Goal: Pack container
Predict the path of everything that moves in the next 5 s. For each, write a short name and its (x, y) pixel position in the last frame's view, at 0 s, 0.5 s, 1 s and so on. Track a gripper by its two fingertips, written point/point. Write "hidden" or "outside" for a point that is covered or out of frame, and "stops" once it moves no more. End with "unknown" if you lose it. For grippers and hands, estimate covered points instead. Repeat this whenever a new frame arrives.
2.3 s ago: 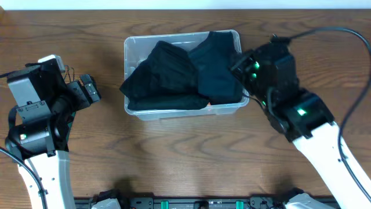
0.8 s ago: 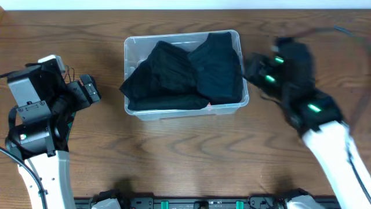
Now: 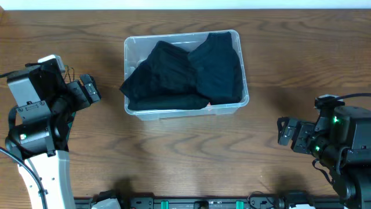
green folded garment: (49, 124) (49, 124) (49, 124) (49, 124) (49, 124) (49, 124) (49, 124) (51, 118) (53, 111) (51, 107) (41, 107)
robot's left gripper: (57, 88)/(92, 78) (56, 87)/(91, 77) (67, 82)/(101, 75) (0, 119)/(20, 91) (18, 169)/(22, 138) (25, 185)/(27, 155) (31, 175)/(33, 148) (29, 164)/(30, 139) (34, 147)/(35, 133) (39, 137)/(39, 137) (21, 127)/(21, 127)

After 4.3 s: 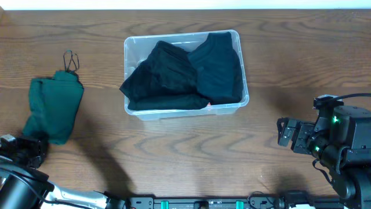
green folded garment: (54, 107) (45, 107) (36, 104) (35, 81) (52, 26) (122, 13) (138, 20) (139, 27) (149, 33) (148, 35) (141, 48)
robot's left gripper: (40, 138)/(40, 138) (36, 135)/(36, 134) (17, 118)/(17, 117) (9, 70)/(9, 69) (36, 2)/(37, 1) outside outside (132, 6)/(132, 6) (147, 26)/(147, 26) (143, 23)/(143, 22) (135, 35)/(136, 35)

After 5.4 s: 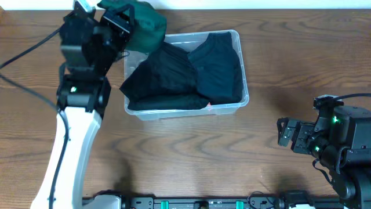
green folded garment: (140, 26) (151, 30) (149, 47) (147, 64) (147, 75) (146, 78) (146, 78) (147, 80) stops
robot's left gripper: (130, 5)/(130, 5) (146, 23)/(146, 23) (137, 48)/(138, 48) (137, 77)/(137, 77) (137, 114)/(153, 89) (124, 83)/(125, 83) (139, 67)/(140, 66) (135, 86)/(136, 86) (148, 96)/(149, 96) (149, 98)/(149, 98) (135, 46)/(136, 46)

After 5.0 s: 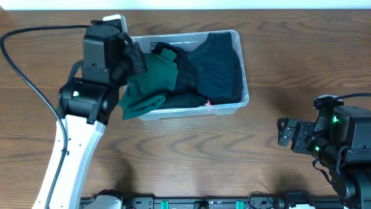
robot's left gripper: (135, 46)/(136, 46) (151, 62)/(152, 62) (155, 63)/(156, 63) (150, 53)/(151, 53) (121, 65)/(122, 66) (81, 111)/(124, 113) (81, 128)/(123, 131) (61, 157)/(103, 150) (88, 131)/(121, 126) (99, 133)/(129, 129) (99, 133)/(129, 129)

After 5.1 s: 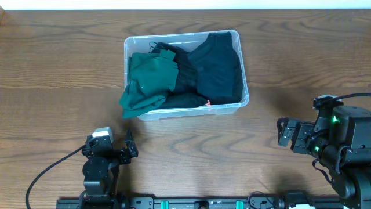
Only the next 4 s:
robot's right gripper: (278, 121)/(314, 127) (278, 122)/(314, 127) (275, 127)/(309, 130) (266, 130)/(296, 133) stops

